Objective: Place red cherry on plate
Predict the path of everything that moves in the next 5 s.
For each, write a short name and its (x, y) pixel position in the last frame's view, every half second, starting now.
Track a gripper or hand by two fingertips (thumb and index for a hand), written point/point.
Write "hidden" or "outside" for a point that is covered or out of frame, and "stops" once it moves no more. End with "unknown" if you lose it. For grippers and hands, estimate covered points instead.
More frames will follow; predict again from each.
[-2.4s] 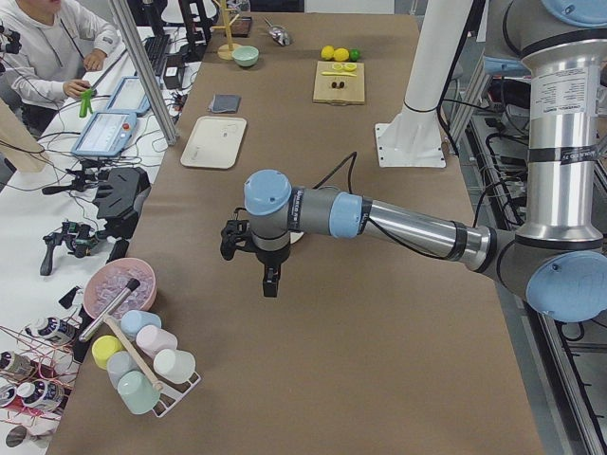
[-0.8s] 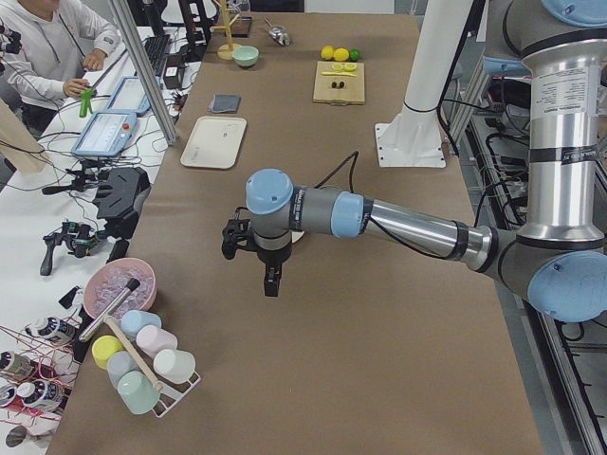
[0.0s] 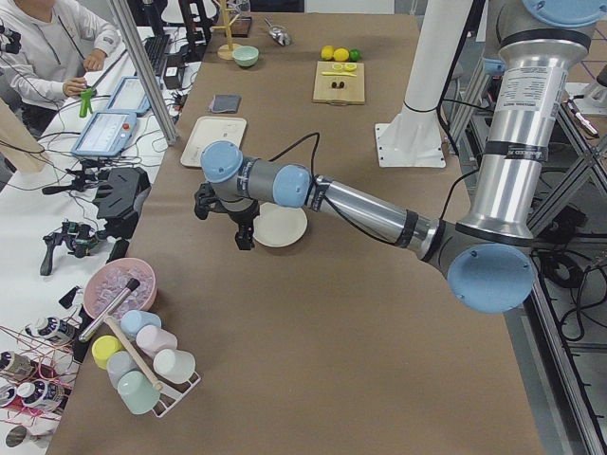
round cream plate: (279, 224) (279, 224) (279, 224) (279, 224) (279, 223) (275, 218) (264, 184) (277, 164) (293, 146) (305, 135) (310, 135)
hand on the left: (86, 82)/(87, 87) (77, 74)/(83, 80) (67, 66)/(78, 73) (62, 63)/(75, 69) (61, 63)/(74, 69) (60, 64)/(72, 70) (66, 67)/(74, 73) (68, 69)/(75, 76) (69, 72)/(76, 78) (68, 71)/(75, 78) (62, 65)/(68, 72)
hand on the right: (87, 60)/(91, 69) (87, 60)/(91, 69) (87, 60)/(91, 69) (87, 60)/(91, 69) (87, 60)/(91, 69) (86, 60)/(90, 69) (128, 26)/(134, 23) (142, 22)/(149, 19) (151, 24)/(159, 22) (148, 24)/(156, 23) (122, 22)/(129, 19)
robot's left gripper: (251, 246)/(256, 217) (255, 252)/(260, 226) (268, 255)/(272, 232) (273, 256)/(277, 236) (275, 250)/(277, 240) (271, 241)/(271, 240) (259, 216)/(259, 214) (264, 168)/(264, 167) (293, 155)/(293, 154) (313, 152)/(313, 151) (315, 151)/(315, 149)

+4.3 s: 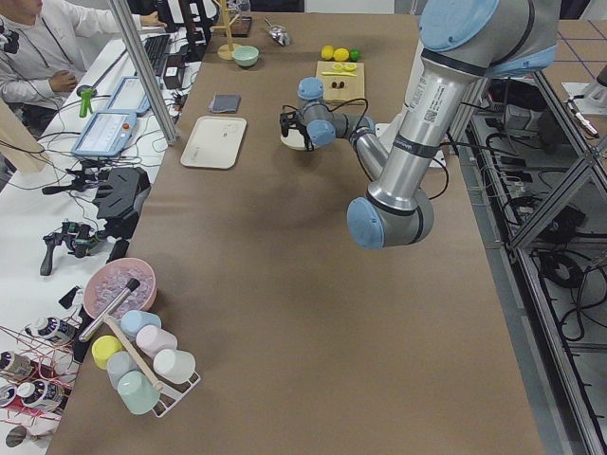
hand on the left: (70, 73)/(77, 80) (64, 67)/(71, 74) (63, 65)/(69, 71) (74, 68)/(78, 75) (83, 71)/(86, 78) (83, 71)/(85, 77) (82, 71)/(85, 77) (85, 77)/(88, 82) (89, 82)/(91, 87) stops
hand on the right: (157, 25)/(166, 24) (131, 22)/(138, 20) (108, 28)/(114, 26) (91, 49)/(95, 52) (75, 68)/(79, 75) stops
robot's left gripper: (308, 153)/(307, 152) (316, 150)/(315, 149) (312, 155)/(311, 146) (289, 173)/(289, 154) (250, 213)/(255, 190) (224, 252)/(235, 226) (236, 282)/(246, 251) (238, 280)/(248, 250) stops
robot's right gripper: outside outside outside outside outside outside outside outside outside outside (298, 21)/(298, 18)

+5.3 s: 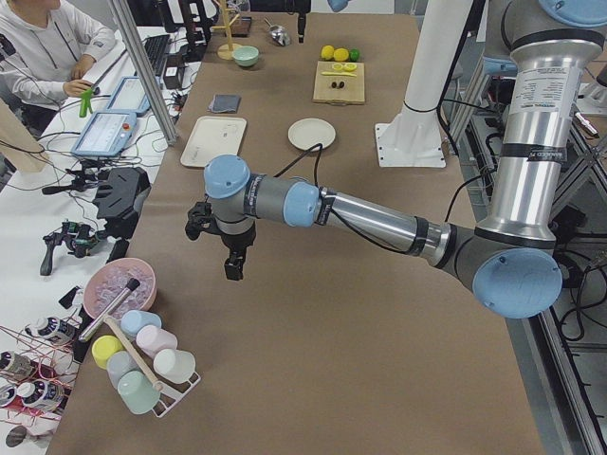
pair of dark red cherries: (338, 85) (338, 85) (338, 85) (337, 85) (336, 85) (335, 84) (323, 81) (311, 77) (315, 95) (321, 115) (321, 125)
hand on the right: (73, 71)/(76, 79) (72, 67)/(75, 75) (70, 63)/(75, 71) (93, 58)/(100, 62) (122, 51)/(133, 51) (151, 45)/(165, 40) (110, 57)/(120, 58) (67, 70)/(73, 76) (63, 77)/(68, 83) (69, 80)/(75, 85) (71, 80)/(76, 85)
robot's right gripper: (303, 49)/(304, 43) (315, 78)/(317, 69) (328, 89)/(328, 79) (336, 93)/(335, 82) (338, 95)/(337, 86) (335, 91)/(335, 88) (326, 86)/(326, 84) (310, 83)/(310, 81) (308, 95)/(309, 92) (321, 128)/(321, 125) (320, 139)/(321, 134)

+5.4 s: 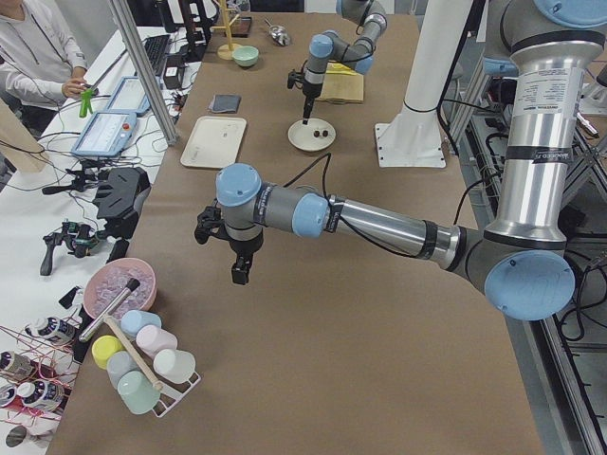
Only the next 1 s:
hand on the left: (84, 81)/(86, 87) (71, 89)/(75, 96) (59, 98)/(64, 104)
robot's right gripper: (305, 126)/(307, 116) (289, 80)/(290, 68) (288, 35)/(289, 25)

